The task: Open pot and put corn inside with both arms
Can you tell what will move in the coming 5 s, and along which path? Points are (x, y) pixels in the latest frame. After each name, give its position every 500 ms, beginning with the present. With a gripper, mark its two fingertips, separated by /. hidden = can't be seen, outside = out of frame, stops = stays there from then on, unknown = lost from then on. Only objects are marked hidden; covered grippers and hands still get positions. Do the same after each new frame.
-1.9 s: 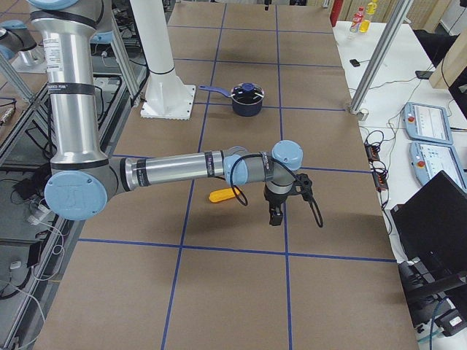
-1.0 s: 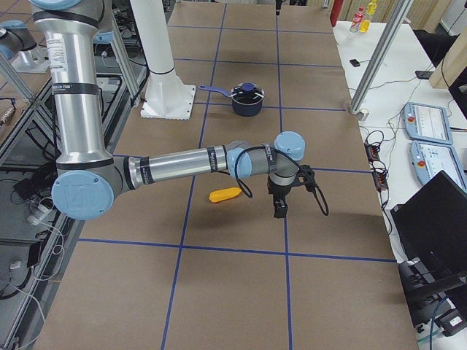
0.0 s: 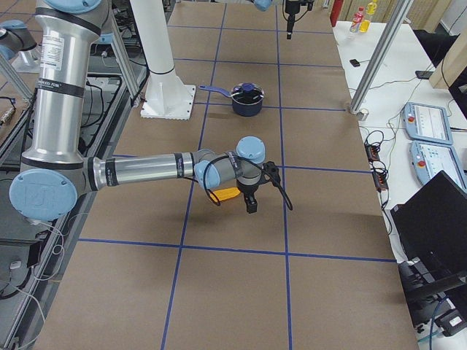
yellow corn cob: (225, 195) (225, 195) (225, 195) (225, 195) (225, 195) (225, 195) (226, 193) (227, 189) (229, 185) (231, 183) (232, 182)
robot's left gripper: (287, 35)/(286, 40) (278, 50)/(278, 57) (262, 60)/(261, 68) (251, 68)/(250, 77) (248, 71)/(247, 80) (247, 72)/(245, 81) (247, 72)/(245, 81) (247, 72)/(245, 81) (245, 76)/(243, 85) stops
robot's right gripper: (243, 189)/(250, 210) (233, 187)/(240, 206) (230, 181)/(236, 199) (226, 181)/(232, 198) (222, 184)/(228, 199) (220, 186)/(224, 199) (219, 189)/(223, 198) (220, 192)/(223, 199) (223, 185)/(226, 192) (226, 179)/(229, 186) (226, 178)/(230, 186)

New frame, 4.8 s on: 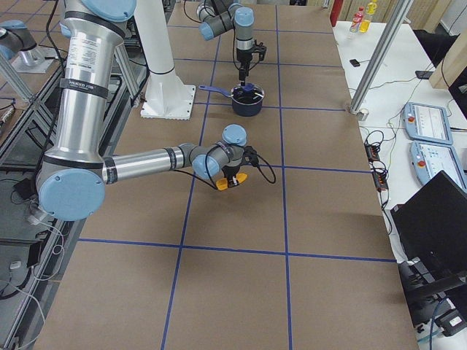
yellow corn cob: (232, 182) (232, 182) (232, 182) (232, 182) (232, 182) (234, 179) (236, 169) (241, 140) (246, 111) (248, 94) (249, 89)
glass lid with blue knob: (247, 92) (247, 92) (247, 92) (247, 92) (247, 92) (248, 91) (250, 88) (257, 81) (264, 73) (270, 64) (274, 54)
robot's left gripper: (244, 77)/(241, 86) (246, 79)/(243, 88) (247, 83)/(244, 92) (247, 84)/(244, 92) (247, 86)/(244, 93) (247, 86)/(245, 92) (247, 85)/(245, 91) (252, 80)/(250, 86) (261, 68)/(259, 73) (270, 55)/(268, 60) (272, 47)/(270, 51)
robot's right gripper: (226, 179)/(229, 186) (227, 178)/(230, 185) (227, 178)/(230, 185) (227, 178)/(230, 185) (227, 178)/(230, 185) (228, 178)/(231, 185) (231, 172)/(234, 179) (238, 148)/(242, 155) (245, 107)/(248, 114) (243, 88)/(247, 94) (245, 82)/(249, 89)

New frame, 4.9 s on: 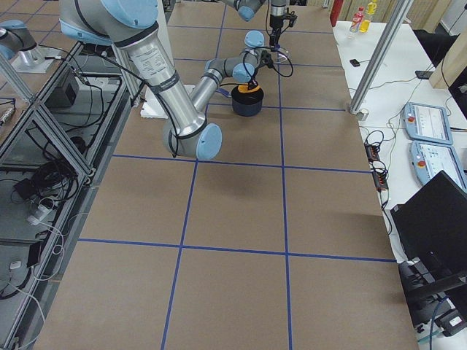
yellow corn cob: (249, 88) (247, 94) (246, 100) (246, 101) (246, 101) (246, 101) hidden hidden hidden hidden (246, 101)
glass lid with blue knob: (274, 55) (269, 53) (264, 51) (262, 51) stops
robot's left gripper: (273, 48)/(270, 52) (269, 43)/(266, 47) (262, 41)/(259, 45) (260, 43)/(257, 46) (260, 44)/(256, 47) (260, 42)/(256, 47) (265, 34)/(261, 39) (272, 13)/(268, 19) (270, 2)/(266, 8) stops
robot's right gripper: (245, 83)/(249, 89) (247, 74)/(255, 87) (256, 76)/(264, 89) (257, 79)/(265, 93) (257, 80)/(265, 93) (258, 80)/(266, 93) (264, 85)/(272, 99) (279, 107)/(287, 122) (282, 142)/(287, 159) (276, 179)/(280, 199) (260, 205)/(259, 229)

